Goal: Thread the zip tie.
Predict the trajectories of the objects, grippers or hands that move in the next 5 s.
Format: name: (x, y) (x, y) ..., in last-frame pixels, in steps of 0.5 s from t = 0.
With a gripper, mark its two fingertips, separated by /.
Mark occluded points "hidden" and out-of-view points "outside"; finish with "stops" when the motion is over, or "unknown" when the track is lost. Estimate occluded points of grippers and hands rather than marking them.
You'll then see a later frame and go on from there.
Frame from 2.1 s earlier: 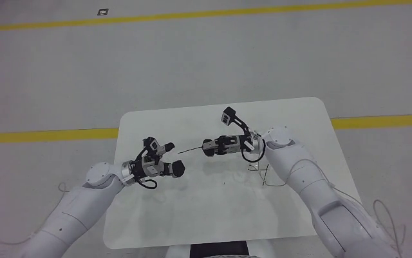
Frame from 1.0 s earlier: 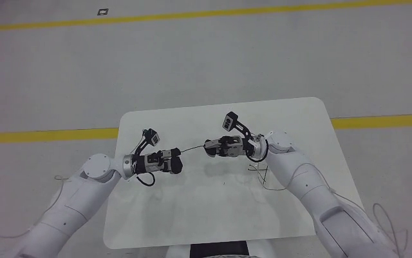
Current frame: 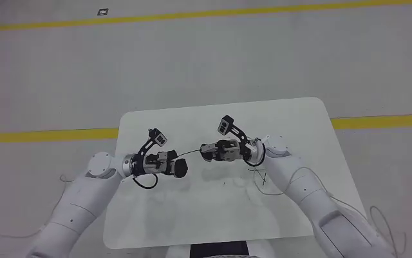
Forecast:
black zip tie: (189, 152) (186, 155) (185, 156) (184, 158) (184, 161) (183, 163) stops
robot's left gripper: (187, 169)/(174, 153) (190, 170)/(178, 155) (191, 170)/(181, 154) (193, 167)/(188, 158) (192, 165)/(190, 160) (193, 164)/(192, 162) stops
robot's right gripper: (200, 150)/(199, 150) (197, 153)/(197, 154) (195, 154)/(195, 154) (196, 155)/(196, 156) (196, 159)/(196, 160) (195, 163)/(195, 163) (194, 163)/(194, 163) (194, 163)/(194, 164) (194, 164)/(194, 165) (201, 152)/(200, 164) (211, 144)/(205, 165)

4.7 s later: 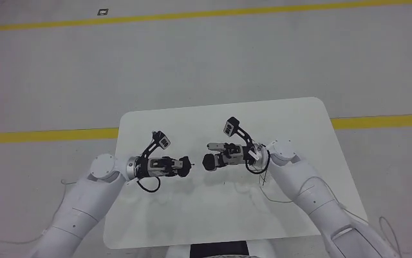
robot's right gripper: (209, 145)/(204, 164) (210, 143)/(207, 160) (217, 152)/(229, 155) (216, 159)/(235, 155) (225, 171)/(255, 165) (228, 171)/(259, 164) (232, 177)/(263, 168) (232, 180)/(262, 169) (239, 176)/(267, 166) (246, 173)/(260, 169) (250, 172)/(260, 170)

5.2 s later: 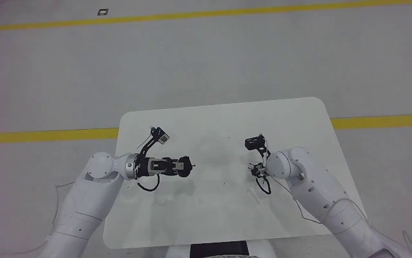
black zip tie: (259, 171) (259, 170) (259, 170) (259, 170) (258, 171) (257, 170) (258, 170) (253, 171) stops
robot's right gripper: (251, 173)/(261, 170) (252, 173)/(262, 171) (256, 172)/(257, 171) (251, 174)/(261, 172) (252, 174)/(258, 172) (255, 172)/(255, 172) (258, 171)/(259, 171) (251, 171)/(251, 171) (250, 171)/(251, 170) (245, 172)/(257, 169) (246, 174)/(258, 171)

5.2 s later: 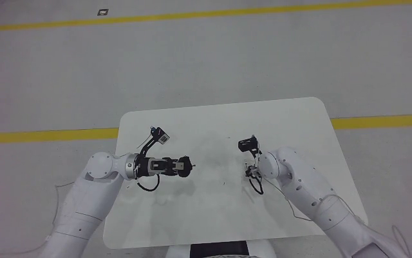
black zip tie: (250, 174) (251, 174) (252, 173) (252, 173) (252, 173) (252, 173) (251, 173) (251, 173) (252, 173) (252, 171) (249, 162)
robot's right gripper: (246, 174)/(257, 171) (251, 172)/(251, 172) (250, 173)/(254, 171) (247, 174)/(256, 171) (247, 173)/(254, 171) (250, 172)/(252, 172) (248, 173)/(255, 171) (248, 174)/(254, 171) (252, 172)/(252, 172) (250, 171)/(251, 171) (248, 158)/(248, 158)

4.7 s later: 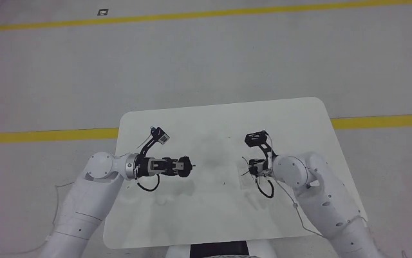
black zip tie: (181, 166) (181, 166) (192, 167) (203, 169) (209, 168) (212, 166) stops
black zip tie: (250, 167) (249, 159) (250, 148) (247, 147) (245, 149) (243, 151) (240, 153) (237, 153) (235, 152) stops
robot's left gripper: (192, 166)/(191, 166) (192, 166)/(191, 166) (199, 163)/(199, 163) (216, 167)/(216, 167) (219, 170)/(219, 169) (223, 165)/(223, 165) stops
robot's right gripper: (249, 167)/(249, 167) (248, 157)/(249, 157) (248, 147)/(248, 147) (246, 146)/(246, 146) (244, 146)/(244, 146) (242, 152)/(242, 151) (239, 152)/(240, 152) (235, 151)/(236, 151) stops

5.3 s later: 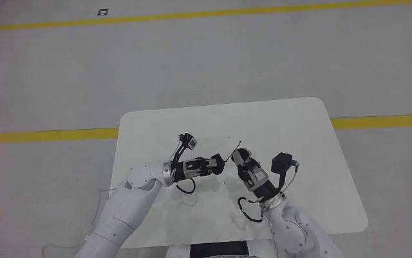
black zip tie: (214, 164) (214, 164) (214, 164) (214, 164) (214, 164) (214, 164) (214, 164) (211, 165) (206, 167) (204, 167) (202, 168)
black zip tie: (233, 152) (233, 153) (232, 154) (230, 157) (228, 159) (227, 161) (226, 162) (223, 163) (218, 163) (216, 162) (213, 161)
robot's left gripper: (224, 162)/(224, 162) (224, 162)/(224, 162) (224, 162)/(224, 162) (224, 162)/(224, 162) (224, 162)/(224, 162) (224, 162)/(224, 162) (224, 162)/(224, 162) (224, 162)/(224, 162) (213, 171)/(213, 171) (214, 173)/(214, 173) (210, 166)/(209, 165)
robot's right gripper: (234, 150)/(234, 150) (234, 150)/(234, 150) (233, 152)/(234, 152) (231, 154)/(231, 154) (230, 156)/(230, 156) (228, 158)/(228, 158) (229, 161)/(246, 151) (235, 161)/(253, 151) (242, 162)/(245, 164) (239, 166)/(239, 172) (245, 158)/(227, 178)

